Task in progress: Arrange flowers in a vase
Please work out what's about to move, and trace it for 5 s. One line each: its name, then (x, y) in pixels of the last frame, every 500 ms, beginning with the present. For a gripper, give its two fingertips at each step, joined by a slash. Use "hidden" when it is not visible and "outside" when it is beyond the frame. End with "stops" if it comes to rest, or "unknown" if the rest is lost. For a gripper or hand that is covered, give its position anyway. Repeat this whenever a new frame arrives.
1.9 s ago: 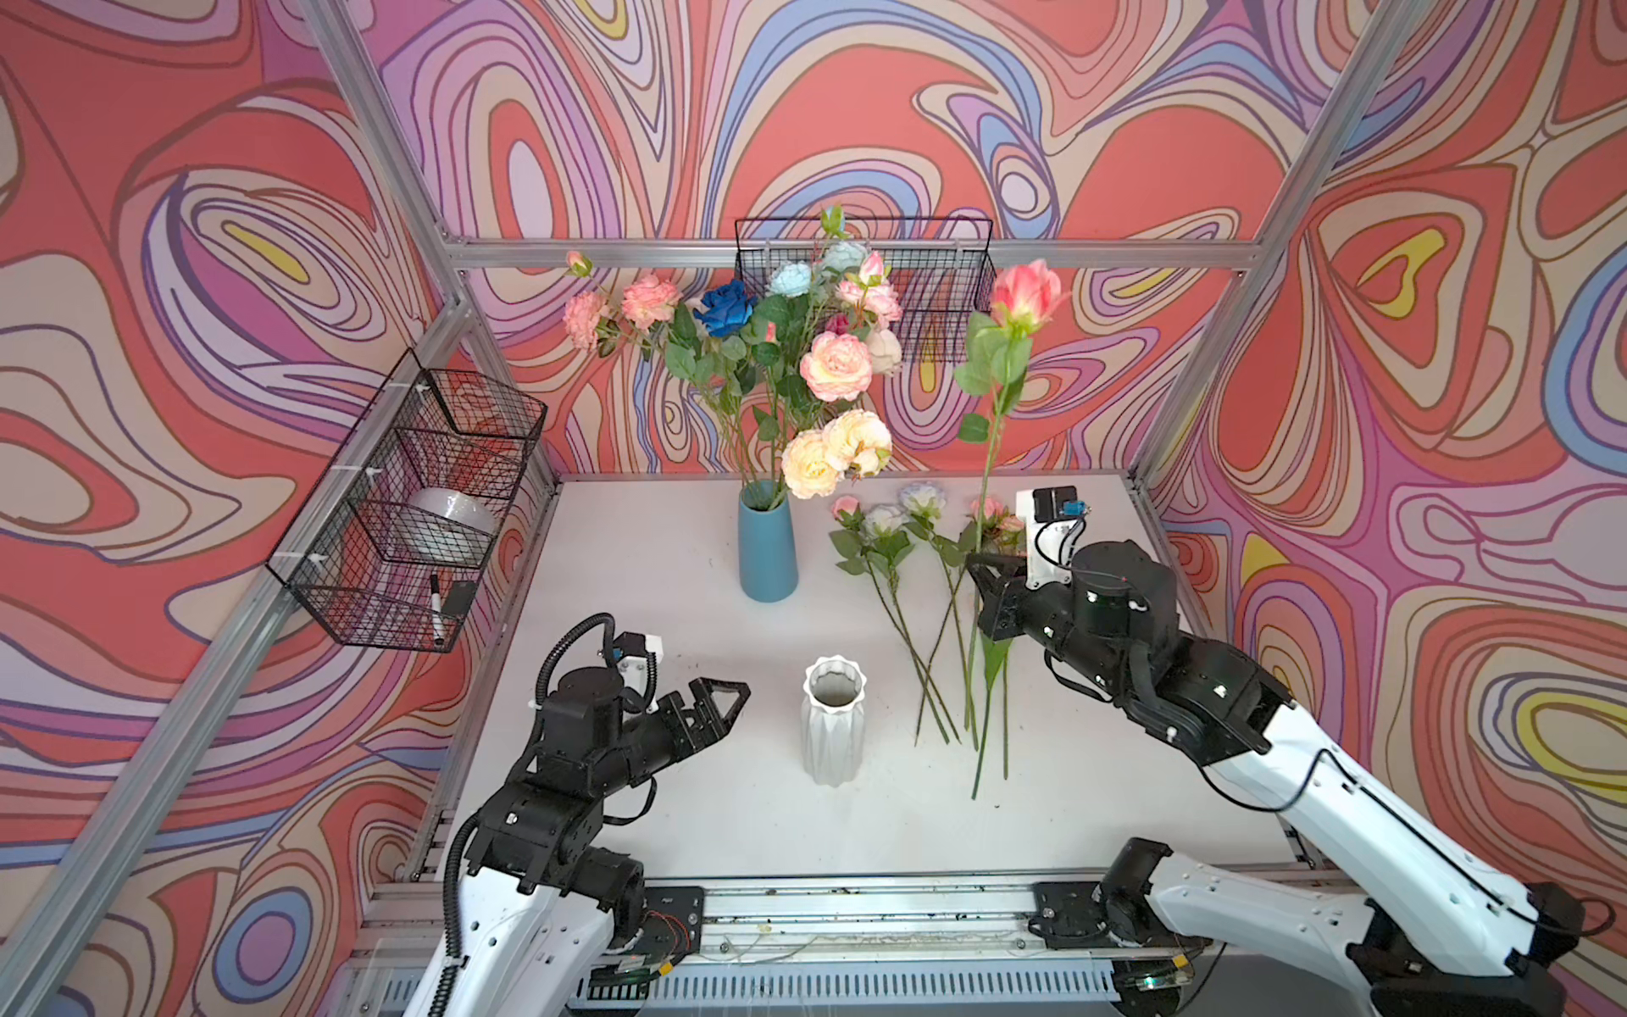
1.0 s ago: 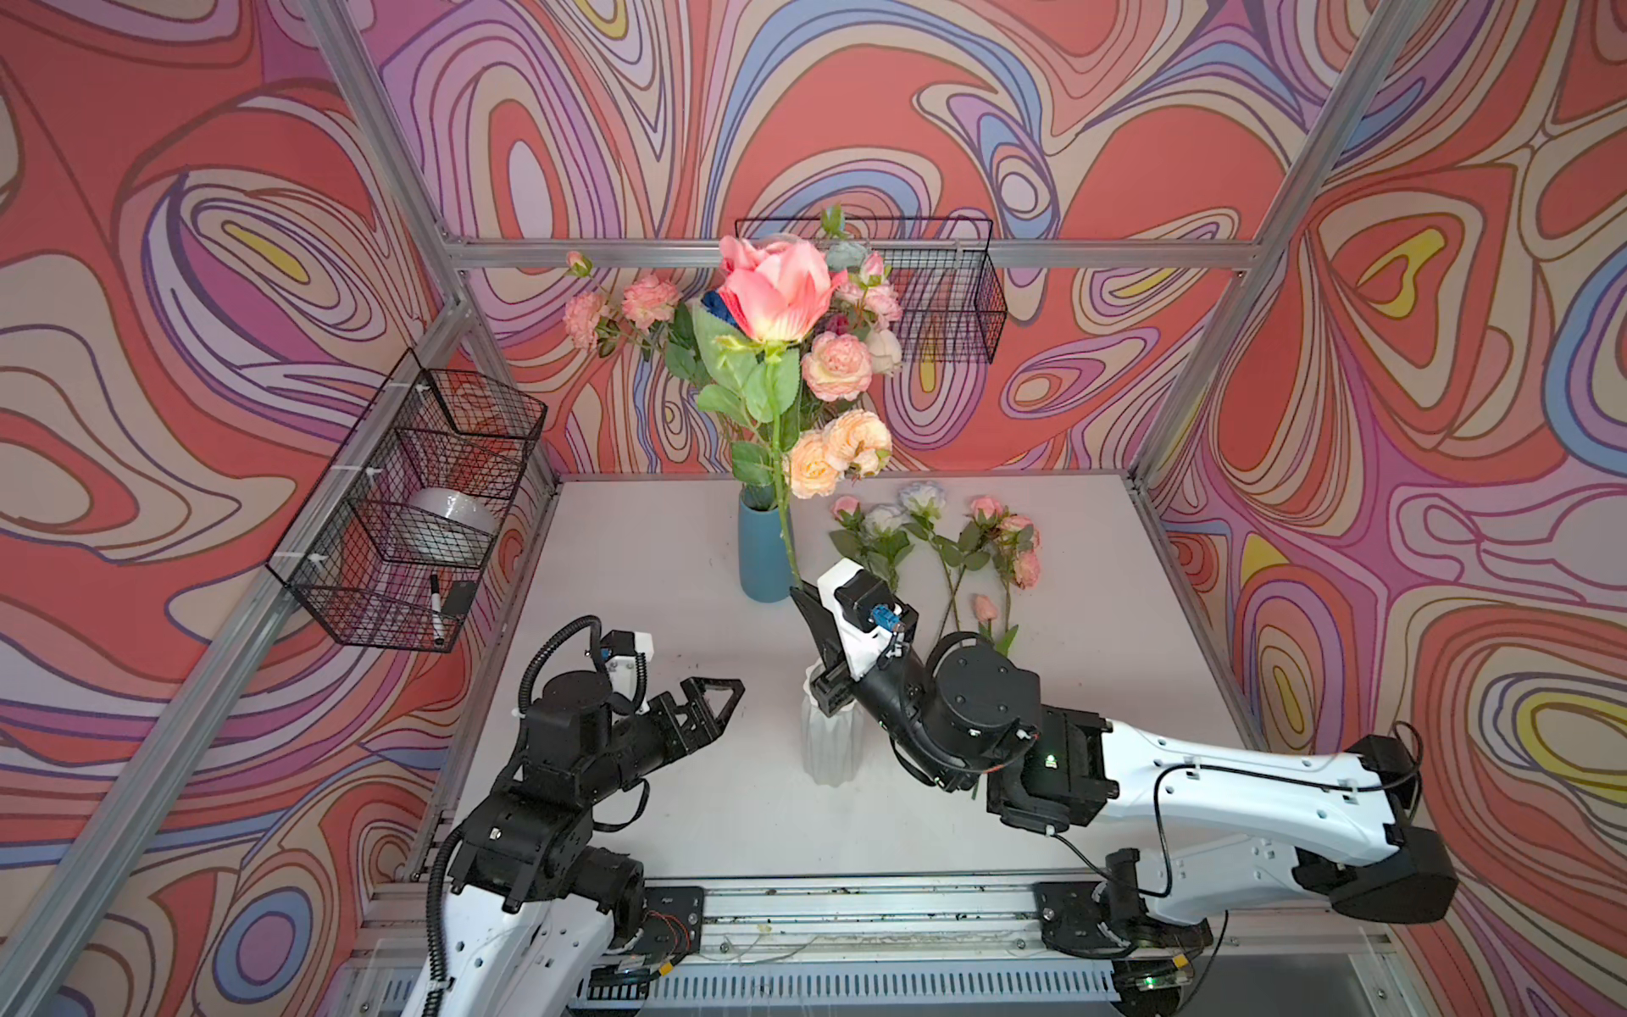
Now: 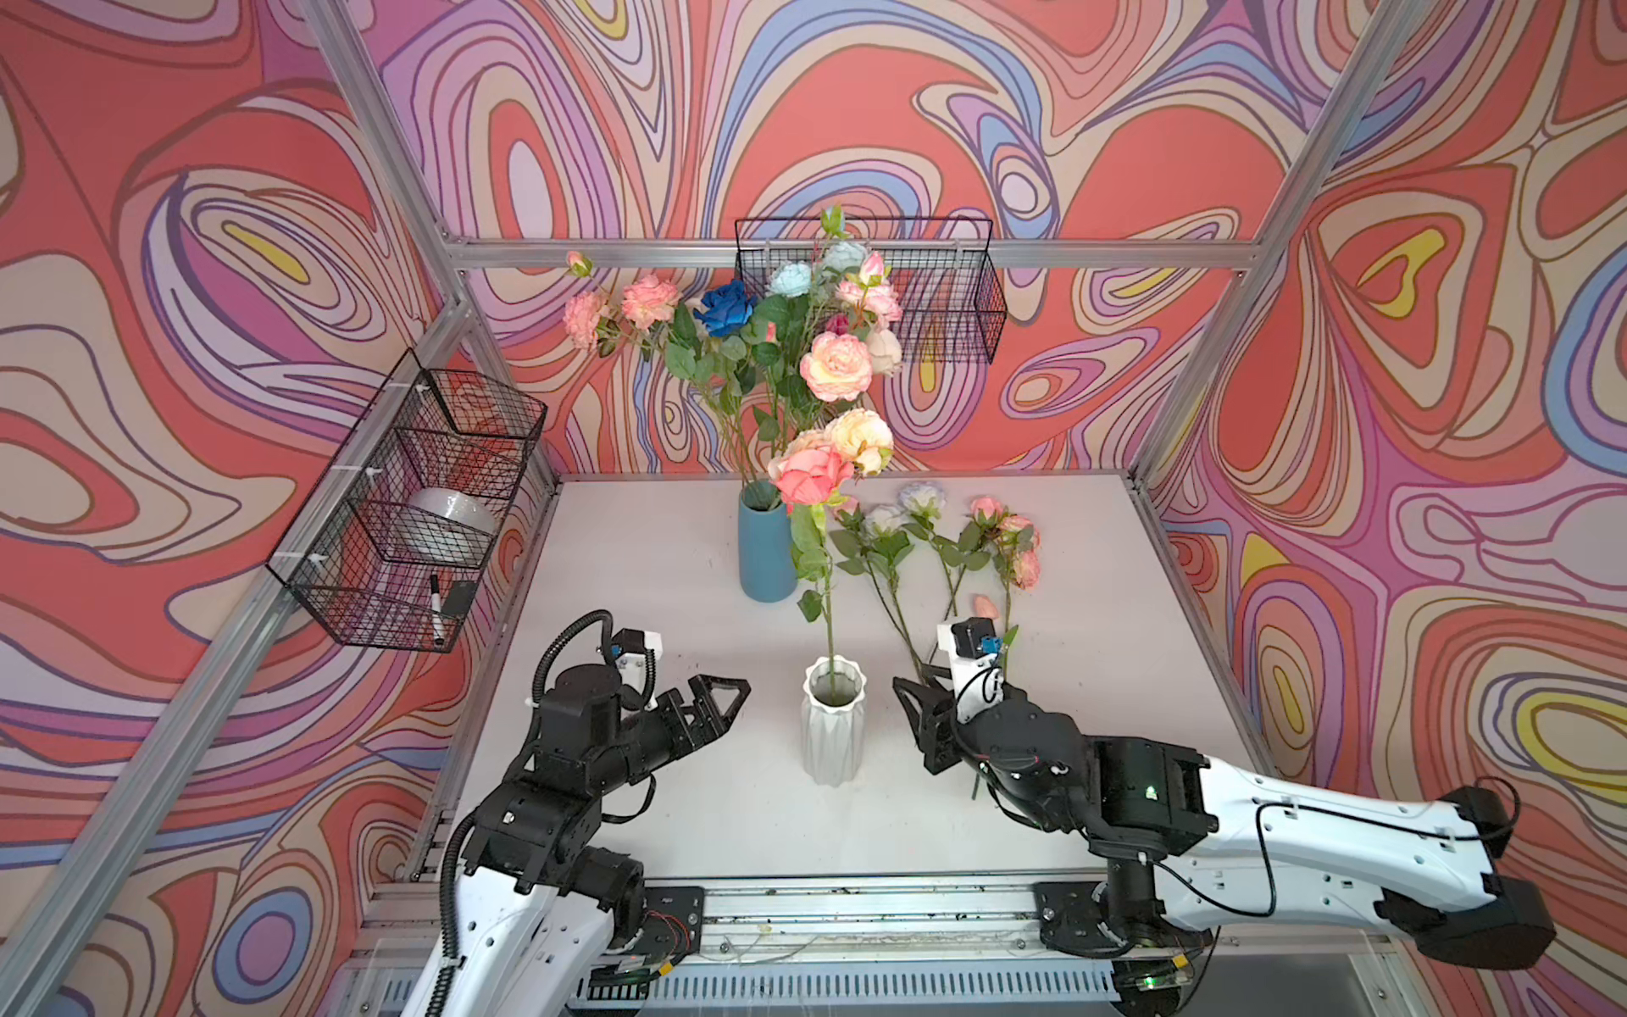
pale blue-white rose: (948, 587) (948, 587) (948, 587) (978, 540) (967, 439) (860, 403) (805, 480) (780, 585) (768, 593) stops
robot's right gripper: (896, 679)/(920, 669) (965, 653)/(981, 656) (953, 627)/(960, 628) (970, 603)/(970, 603) (992, 539)/(992, 539) (844, 531)/(844, 531) (818, 607)/(829, 600) (867, 655)/(894, 643) (942, 656)/(963, 660) (891, 628)/(907, 624) (886, 619)/(888, 619)

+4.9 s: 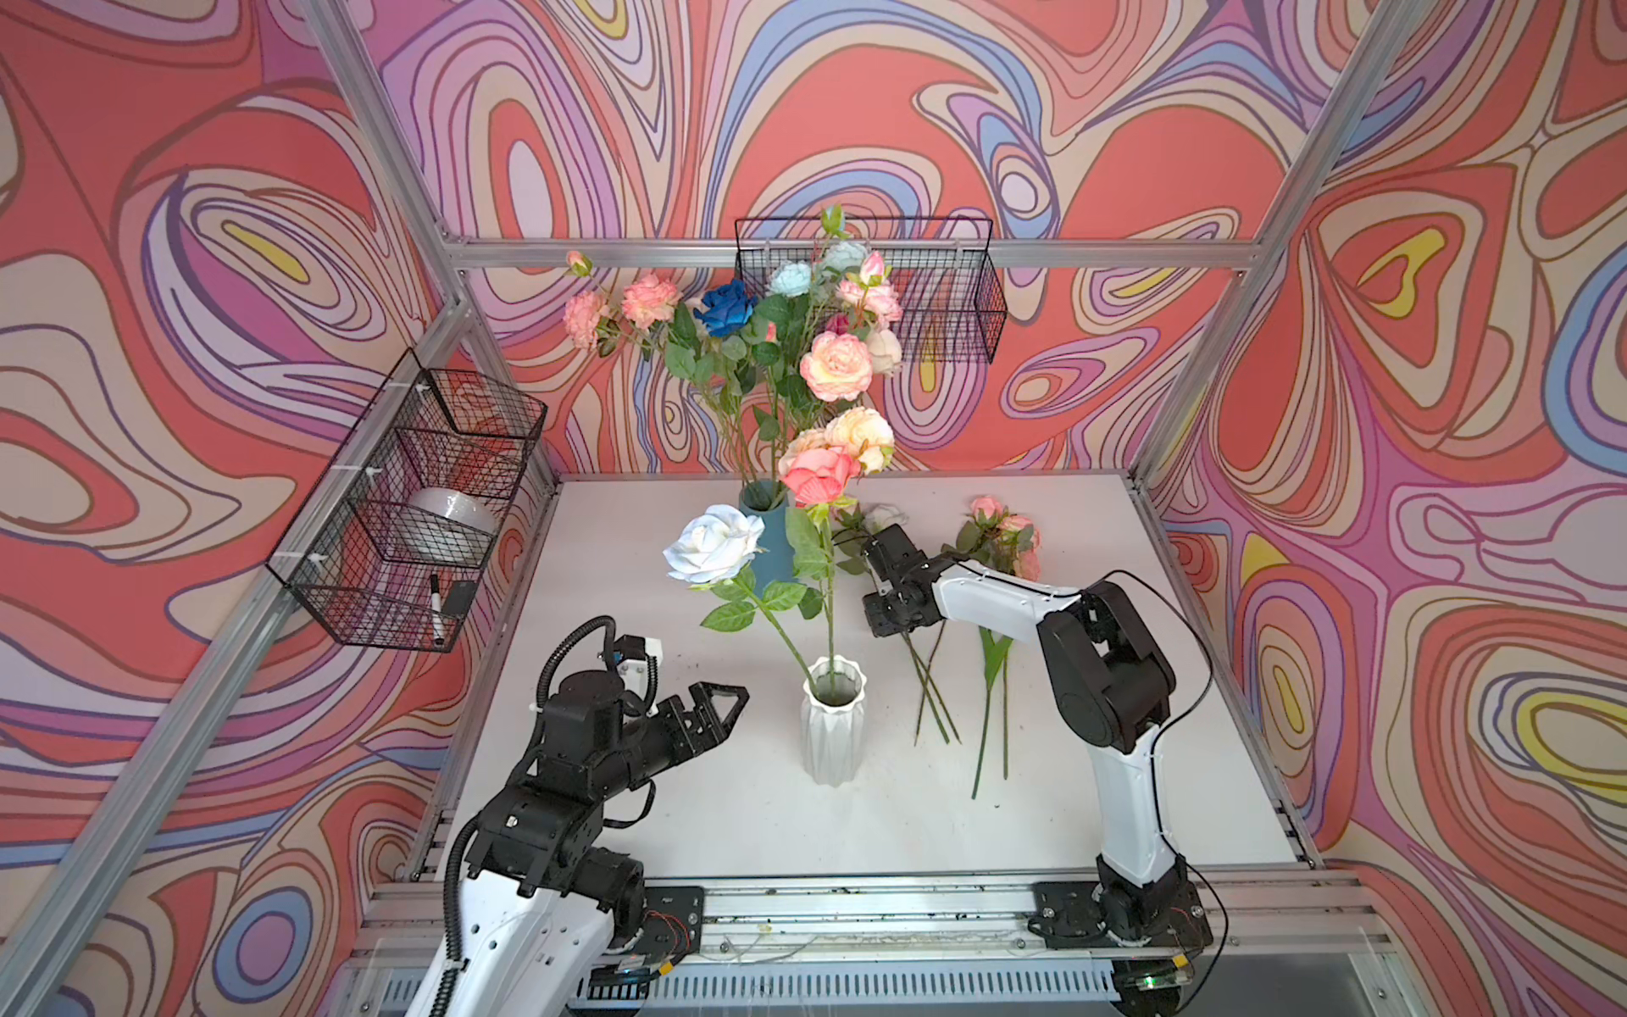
small light pink rose: (887, 600) (905, 595) (866, 547) (827, 500) (788, 453) (799, 533) (803, 548) stops
white rose: (900, 600) (913, 613) (913, 613) (913, 613) (913, 613) (913, 613) (913, 613) (913, 613) (927, 609) (944, 578) (887, 445)
robot's right gripper: (883, 619)/(891, 616) (907, 618)/(907, 618) (980, 537)/(980, 537) (873, 517)/(873, 517) (801, 567)/(801, 567) (806, 627)/(827, 613) (913, 647)/(943, 642) (914, 645)/(938, 645) (917, 623)/(917, 623) (959, 585)/(959, 585) (873, 533)/(873, 533)

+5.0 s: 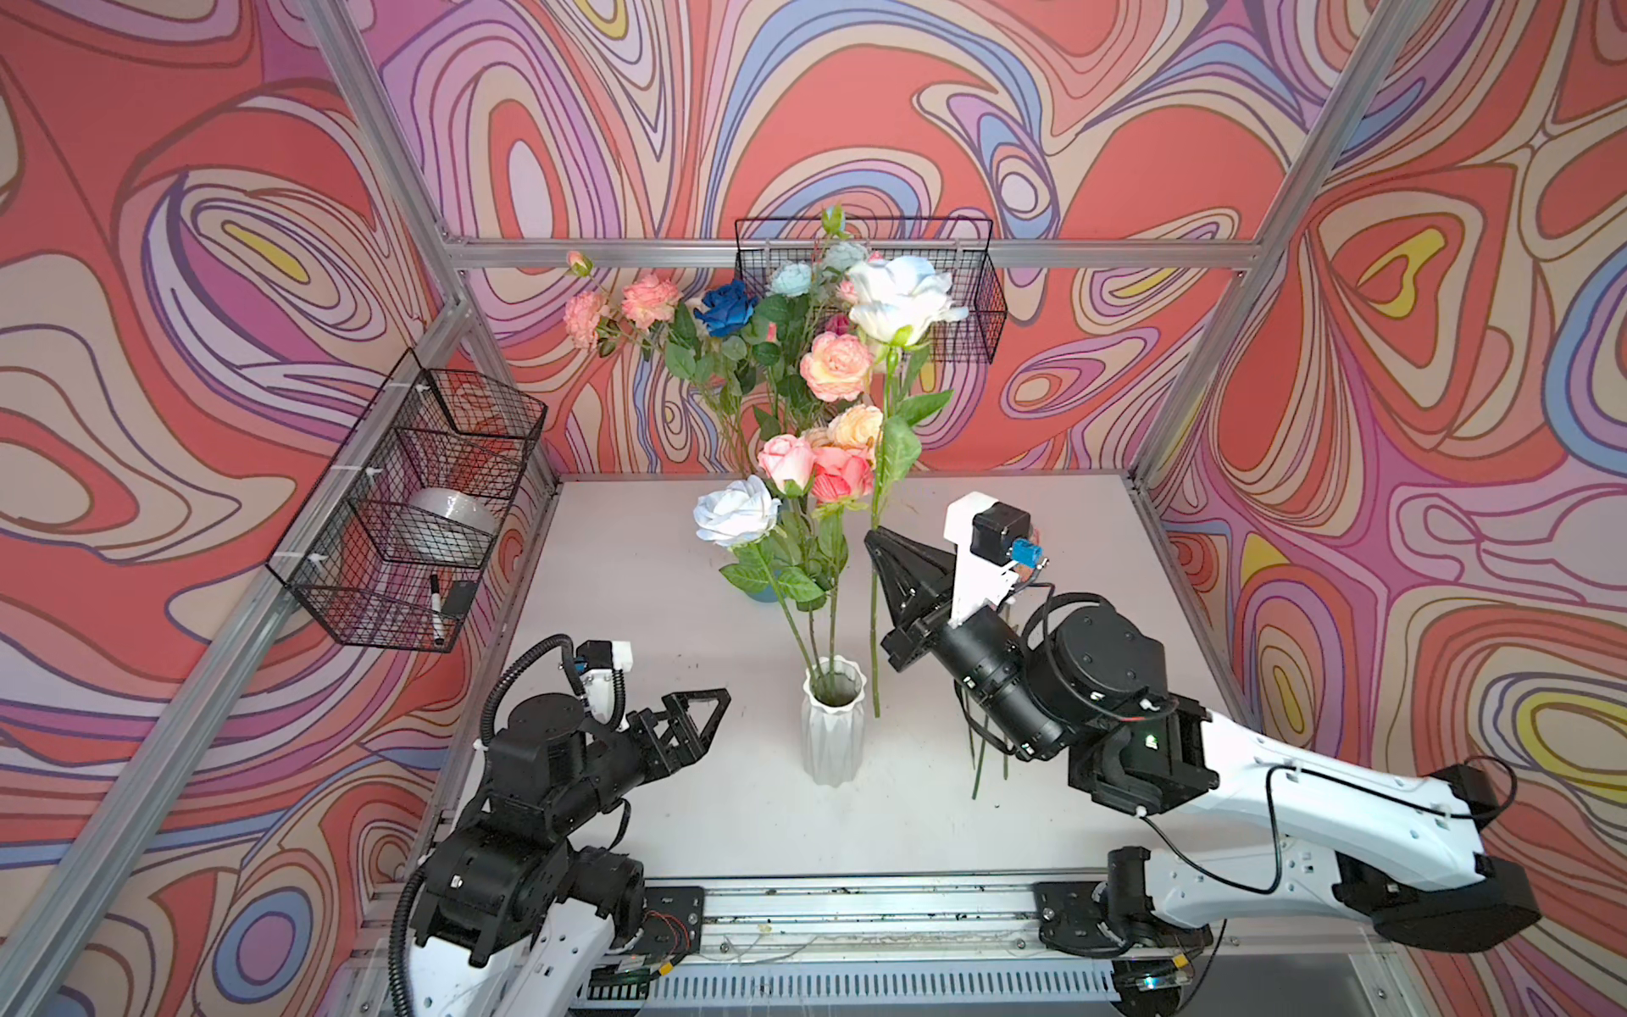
white rose: (887, 445) (839, 463) (849, 562) (847, 587) stops
light pink rose with broad leaves: (969, 595) (969, 595) (969, 595) (969, 595) (967, 595) (959, 593) (969, 558) (1010, 409) (913, 388) (864, 483) (859, 550)
robot's right gripper: (873, 533)/(873, 533) (827, 547)/(827, 547) (826, 625)/(843, 615) (907, 656)/(936, 651) (960, 634)/(983, 640) (962, 661)/(977, 665) (949, 636)/(949, 636) (991, 528)/(991, 528) (864, 579)/(864, 579) (841, 632)/(841, 632) (857, 699)/(881, 685)

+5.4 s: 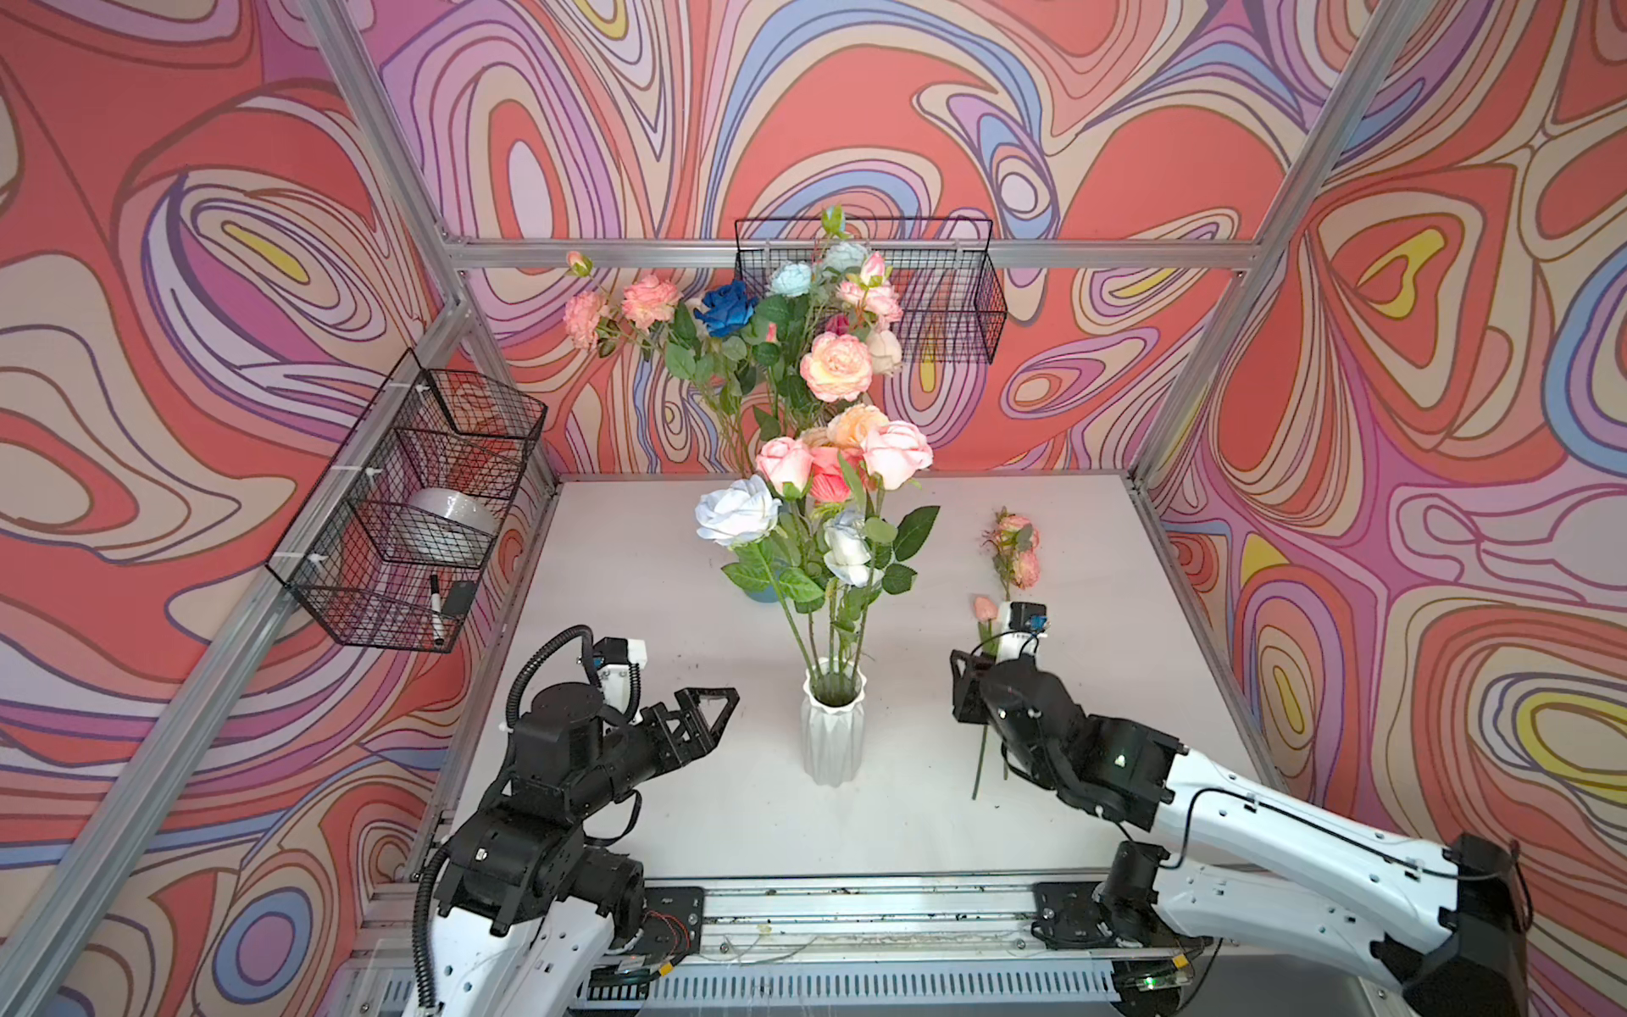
pink tulip: (989, 684) (989, 684) (985, 682) (998, 636) (999, 575) (858, 588) (759, 611) (746, 612) (722, 608) (703, 595) (758, 585)
robot's left gripper: (691, 714)/(736, 694) (692, 714)/(737, 694) (694, 714)/(738, 696) (691, 697)/(732, 687) (712, 691)/(737, 714) (734, 676)/(737, 718) (723, 661)/(728, 703) (726, 658)/(735, 687) (738, 672)/(741, 691) (734, 659)/(735, 661) (740, 604)/(742, 606)
robot's right gripper: (952, 656)/(976, 658) (982, 670)/(999, 677) (979, 672)/(991, 675) (998, 645)/(998, 645) (1003, 568)/(1003, 568) (866, 585)/(866, 585) (724, 668)/(724, 668) (744, 672)/(744, 672) (712, 622)/(712, 622) (749, 645)/(765, 612) (914, 599)/(928, 580)

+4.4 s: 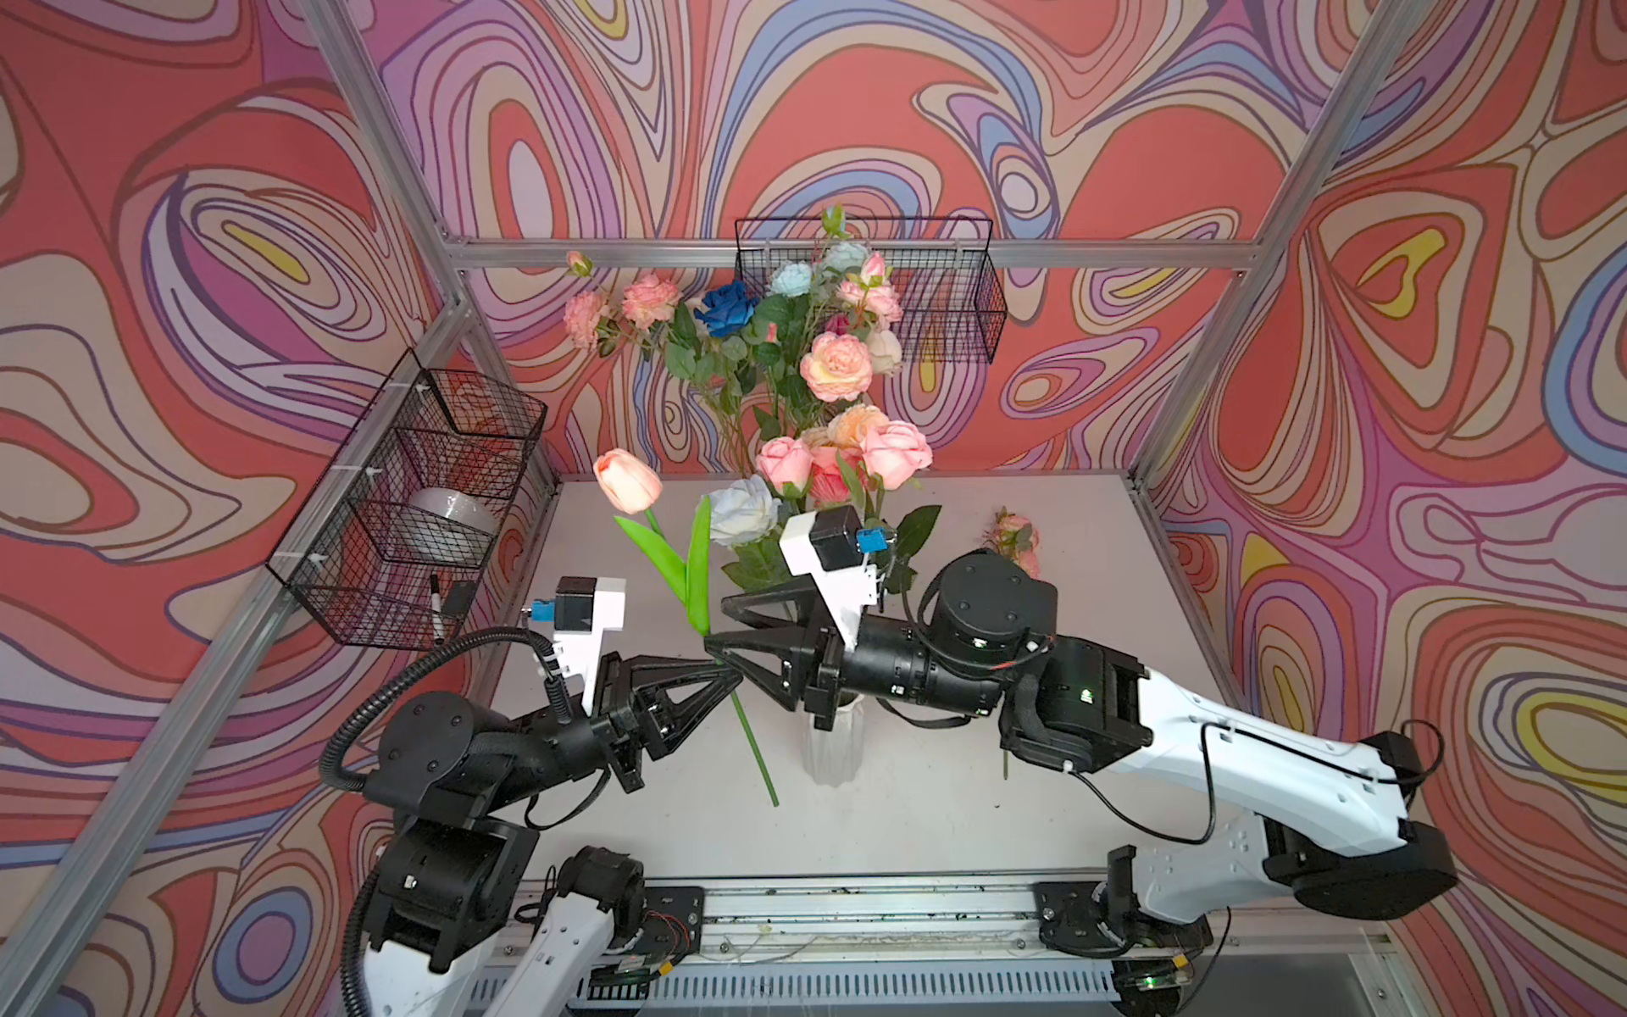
pink tulip: (691, 597) (747, 587) (797, 592) (815, 644) (836, 683) (852, 682) stops
peach peony spray: (1009, 610) (1009, 610) (1009, 610) (1009, 610) (1009, 610) (1009, 610) (1007, 611) (1014, 603) (1012, 571) (897, 502) (783, 433)
robot's left gripper: (739, 669)/(739, 672) (723, 608)/(724, 610) (819, 614)/(822, 616) (837, 619)/(846, 625) (791, 631)/(842, 668) (732, 667)/(776, 697) (716, 682)/(759, 708) (713, 685)/(756, 710) (720, 680)/(762, 712) (713, 681)/(754, 715) (697, 681)/(738, 713)
robot's right gripper: (708, 640)/(722, 609) (915, 599)/(928, 578) (930, 600)/(942, 584) (955, 604)/(968, 587) (935, 647)/(961, 631) (997, 633)/(1027, 644) (992, 605)/(1019, 617) (1003, 605)/(1004, 605) (1022, 567)/(1023, 568) (992, 491)/(993, 491) (778, 515)/(779, 514)

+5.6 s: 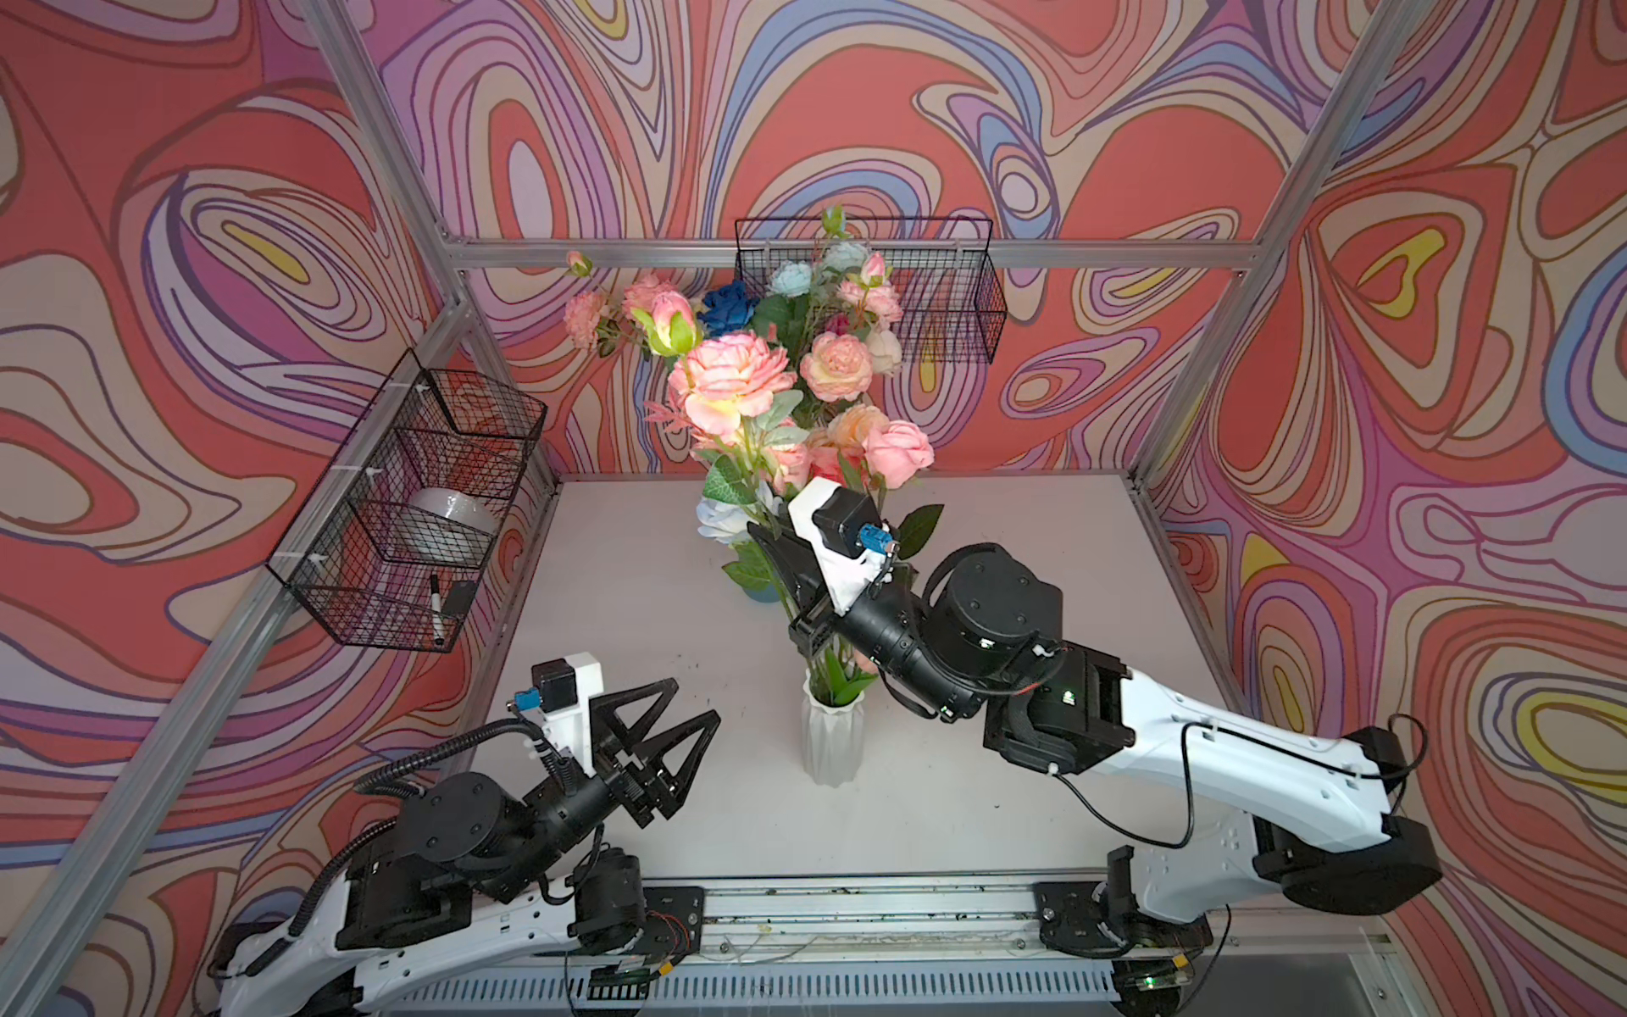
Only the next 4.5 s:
peach peony spray: (742, 447) (755, 526) (784, 592) (791, 605) stops
robot's left gripper: (680, 683)/(720, 715) (675, 682)/(714, 713) (644, 665)/(702, 682) (604, 645)/(688, 633) (579, 620)/(652, 590) (600, 625)/(666, 615) (609, 621)/(672, 614) stops
robot's right gripper: (753, 523)/(754, 522) (744, 588)/(776, 557) (827, 646)/(883, 576) (952, 647)/(1016, 619) (1017, 552)/(1083, 568) (1016, 569)/(1074, 590) (1052, 547)/(1110, 576) (1053, 558)/(1119, 574) (1033, 596)/(1092, 604) (1034, 590)/(1092, 598)

